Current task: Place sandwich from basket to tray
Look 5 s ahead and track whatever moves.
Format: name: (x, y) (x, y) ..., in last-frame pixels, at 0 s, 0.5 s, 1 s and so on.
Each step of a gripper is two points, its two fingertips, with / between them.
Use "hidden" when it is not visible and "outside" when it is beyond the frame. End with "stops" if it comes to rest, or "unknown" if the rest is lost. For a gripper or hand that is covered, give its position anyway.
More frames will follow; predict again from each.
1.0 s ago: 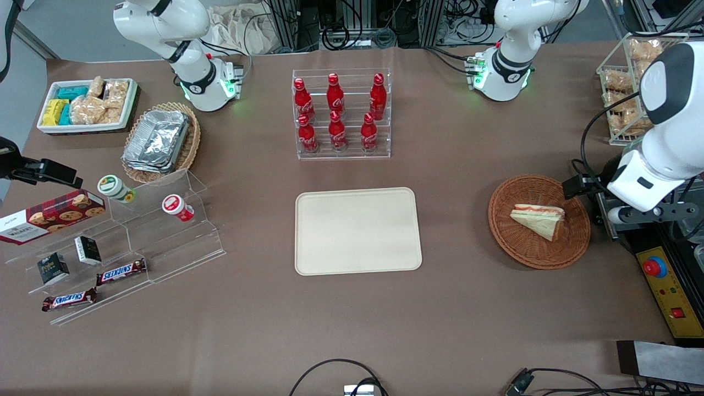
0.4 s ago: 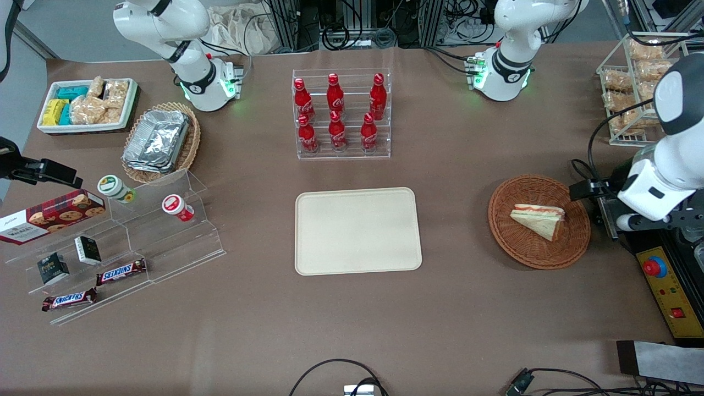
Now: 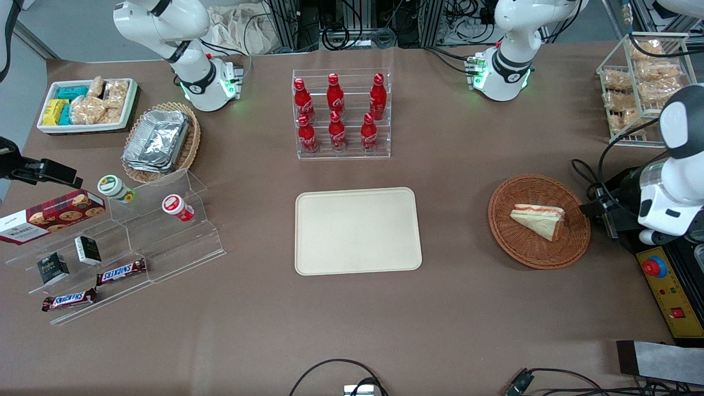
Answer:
wrapped triangular sandwich: (540, 220) (540, 220) (540, 220) (542, 220) (552, 218) (533, 223) (440, 219) (407, 218) (399, 217) stops
gripper: (583, 211)/(615, 195) (560, 227)/(581, 206) (548, 229)/(565, 207) (546, 227)/(554, 216) (567, 224)/(571, 219) (544, 228)/(551, 225) (425, 226)/(432, 226) (401, 220)/(406, 220) (389, 220)/(409, 220) (420, 220)/(454, 216) (482, 192)/(518, 186)

